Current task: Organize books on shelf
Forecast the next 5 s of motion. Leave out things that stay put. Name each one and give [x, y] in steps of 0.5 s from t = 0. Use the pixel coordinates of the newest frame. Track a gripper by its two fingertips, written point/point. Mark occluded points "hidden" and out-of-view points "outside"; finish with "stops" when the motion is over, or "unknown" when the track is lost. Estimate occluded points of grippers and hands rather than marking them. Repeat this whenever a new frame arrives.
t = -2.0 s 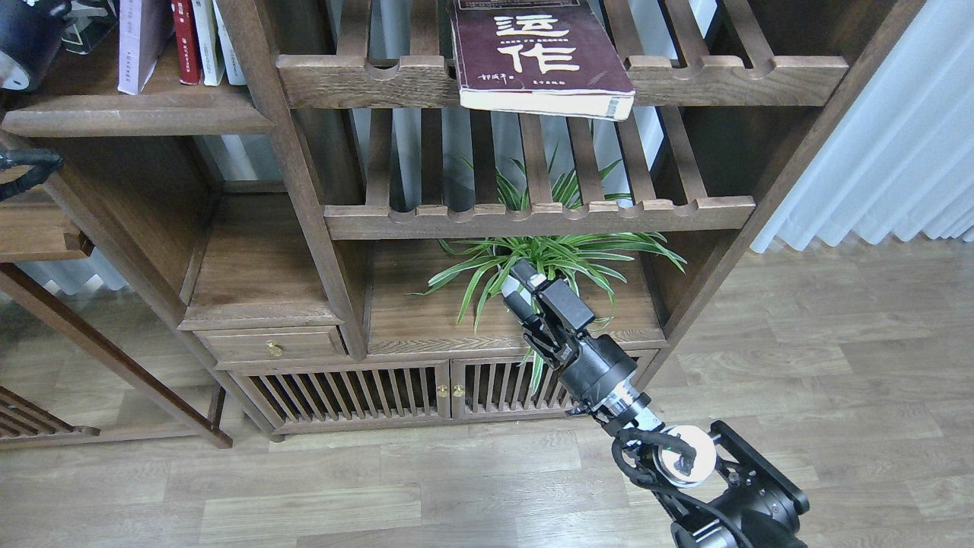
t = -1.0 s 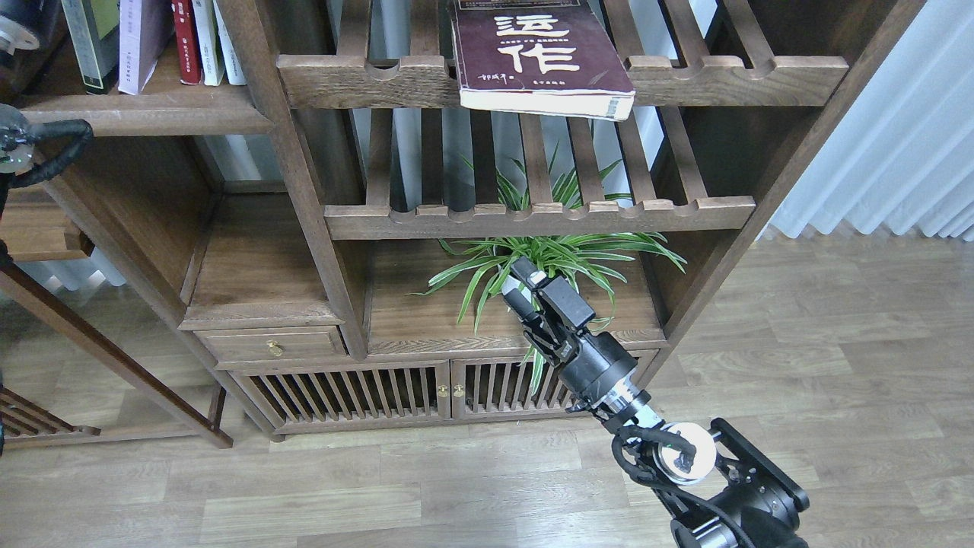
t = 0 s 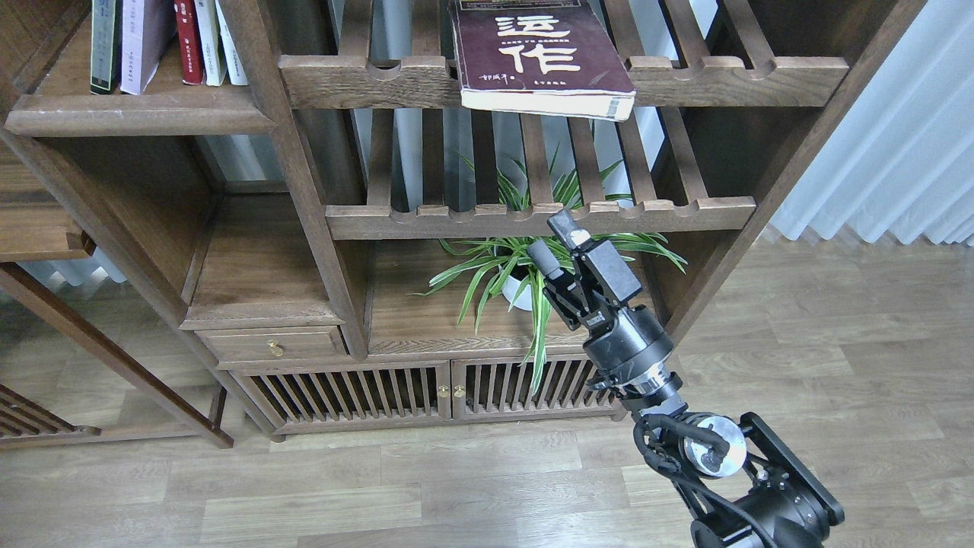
maroon book with white Chinese characters: [539, 50] [539, 50] [539, 50] [539, 50] [539, 50] [539, 50] [538, 49] [537, 47] [551, 24] [560, 36] [572, 74]
robot's left gripper: outside [28, 17]/[138, 58] [250, 109]/[327, 145] [323, 123]/[391, 166] [331, 122]/[398, 167] [332, 126]/[398, 171] [328, 126]/[394, 170] [328, 126]/[394, 170] [313, 126]/[386, 172] [309, 123]/[384, 167] [316, 113]/[392, 156]
robot's right gripper: [570, 208]/[511, 244] [568, 135]/[501, 173] [562, 121]/[498, 158] [559, 101]/[495, 137] [563, 79]/[498, 114] [568, 55]/[505, 87] [555, 59]/[510, 82] [537, 62]/[526, 68] [547, 40]/[543, 42] [545, 88]/[542, 90] [573, 106]/[570, 107]

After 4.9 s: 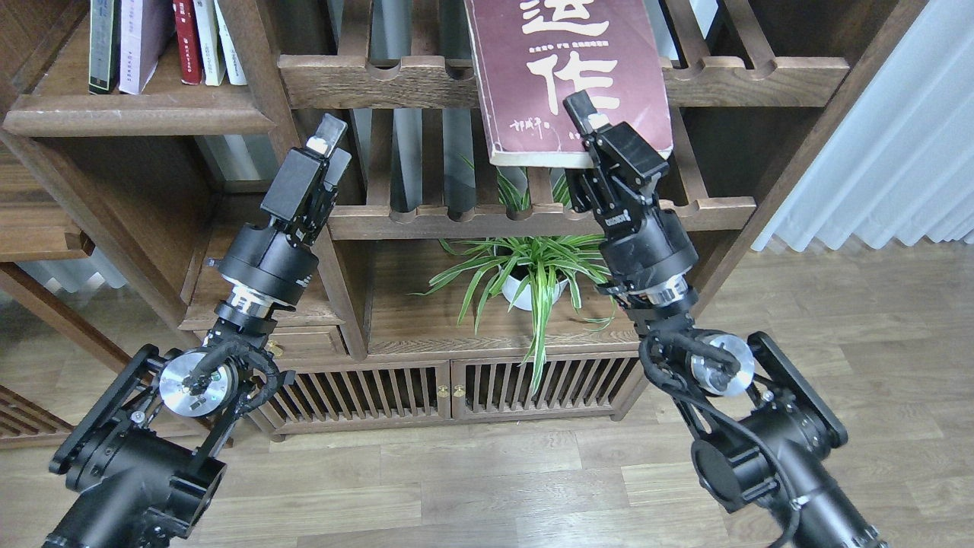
maroon book with white Chinese characters: [568, 62] [594, 131] [580, 161] [555, 180] [530, 198] [522, 203] [514, 199] [511, 186] [511, 190] [485, 198] [472, 199]
robot's left gripper: [315, 114]/[391, 157] [311, 106]/[389, 146] [368, 121]/[441, 161] [418, 146]/[488, 194] [458, 178]/[520, 232] [469, 181]/[524, 237] [493, 195]/[523, 228] [503, 207]/[507, 212] [498, 205]/[502, 210] [477, 219]/[479, 221] [466, 222]/[466, 222]
robot's right gripper: [568, 98]/[564, 99] [593, 158]/[590, 160] [600, 213]/[597, 214] [578, 224]/[575, 226] [536, 237]/[533, 239] [529, 243]/[527, 245] [524, 239]/[521, 242] [522, 234]/[518, 237] [535, 230]/[515, 246] [602, 205]/[560, 231] [646, 219]/[604, 238]

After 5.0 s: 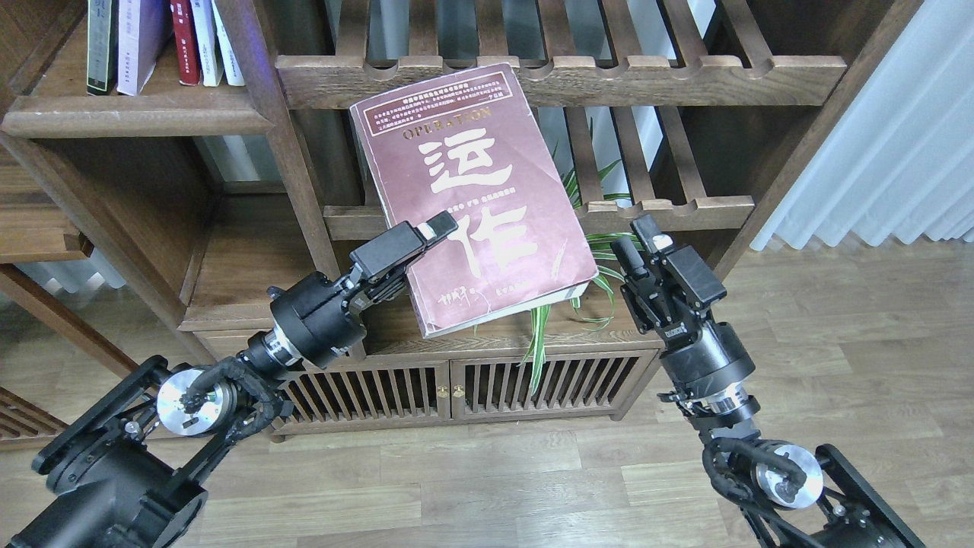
maroon book with white Chinese characters: [472, 199] [411, 160] [351, 117] [238, 80] [178, 56] hidden hidden hidden hidden [32, 13] [35, 20]
robot's left gripper: [466, 222]/[466, 222] [425, 200]/[425, 200] [352, 141]/[352, 141] [223, 83]/[223, 83] outside outside outside outside outside outside outside
robot's right gripper: [646, 219]/[604, 238] [637, 231]/[596, 251] [625, 242]/[583, 265] [585, 245]/[546, 271] [578, 238]/[538, 265] [575, 237]/[535, 264] [566, 241]/[527, 268] [565, 241]/[525, 268] [559, 240]/[520, 267] [550, 236]/[510, 263] [544, 239]/[505, 266]

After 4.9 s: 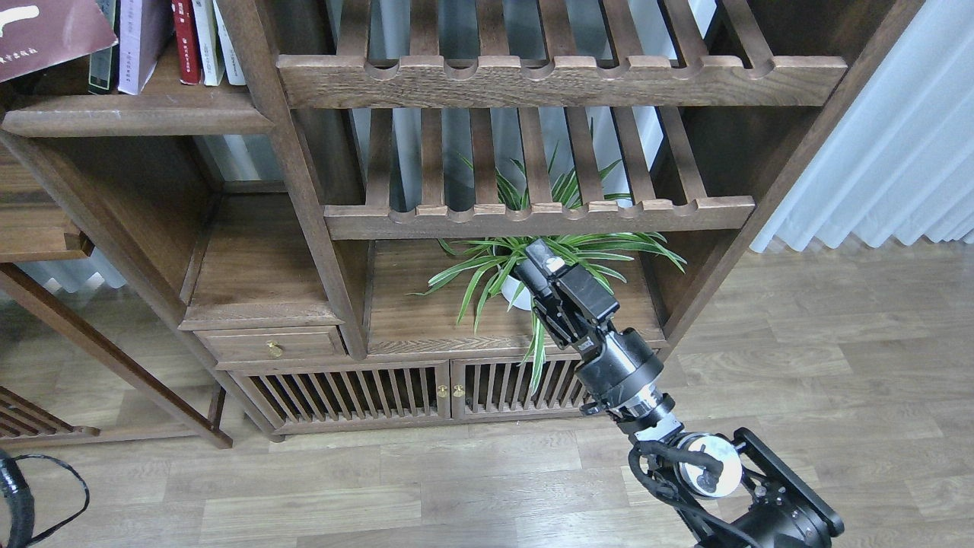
maroon book with white Chinese characters: [37, 21] [29, 16] [21, 10] hidden hidden [52, 18] [58, 26] [59, 37] stops
robot's left gripper: outside outside outside outside outside outside outside outside outside outside [138, 25]/[256, 59]
robot's right gripper: [544, 239]/[505, 266] [545, 238]/[505, 266] [542, 238]/[501, 265] [527, 237]/[486, 265] [521, 228]/[479, 256] [529, 225]/[485, 253] [536, 220]/[492, 247] [536, 220]/[492, 247] [539, 218]/[495, 246] [550, 196]/[495, 229] [541, 178]/[484, 214]

